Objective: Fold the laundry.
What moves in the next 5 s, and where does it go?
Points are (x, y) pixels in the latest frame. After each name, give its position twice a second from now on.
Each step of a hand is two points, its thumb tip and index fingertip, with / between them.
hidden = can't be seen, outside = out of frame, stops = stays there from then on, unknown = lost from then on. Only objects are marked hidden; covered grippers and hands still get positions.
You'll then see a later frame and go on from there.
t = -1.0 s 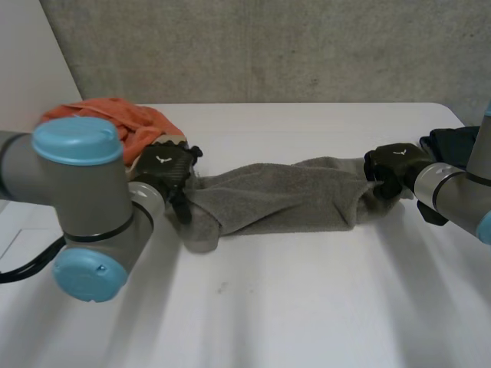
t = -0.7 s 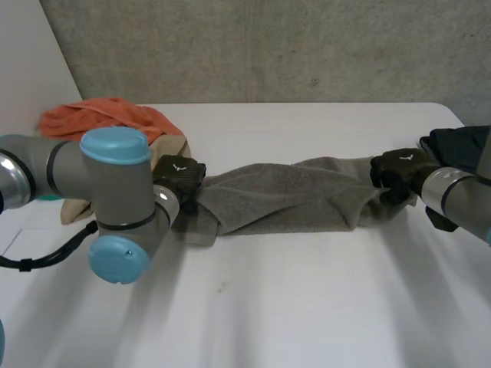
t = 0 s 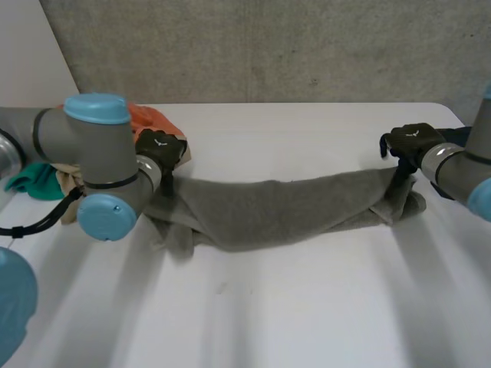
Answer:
gray towel: (278, 210) (278, 207) (279, 206) (279, 205) (275, 200) (271, 195) (271, 193) (276, 195) (282, 195) (292, 185) (284, 65)
left robot hand: (168, 193)/(174, 182) (155, 224)/(166, 186) (165, 232)/(180, 201) (170, 224)/(182, 201) (156, 211)/(166, 193) (142, 199)/(149, 185) (137, 199)/(144, 186) (146, 217)/(155, 202) (133, 176)/(142, 158) (119, 118)/(125, 101) outside
right robot hand: (399, 175)/(384, 156) (420, 222)/(400, 188) (397, 211)/(383, 185) (390, 196)/(381, 175) (390, 202)/(380, 183) (390, 207)/(380, 191) (392, 209)/(383, 195) (399, 206)/(391, 193) (430, 176)/(422, 165) (448, 128)/(439, 117) outside

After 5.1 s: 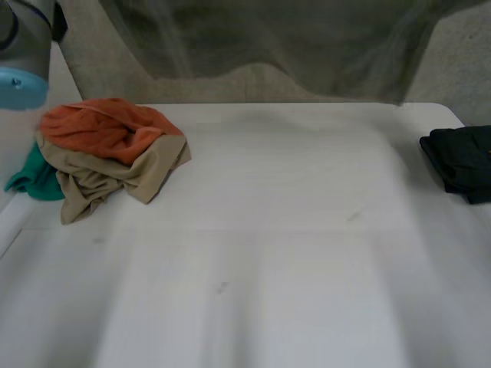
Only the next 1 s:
gray towel: (280, 27) (281, 173) (295, 236)
left robot hand: outside (120, 189)/(126, 174) (104, 257)/(115, 236)
right robot hand: outside (443, 205)/(433, 194) (483, 257)/(467, 247)

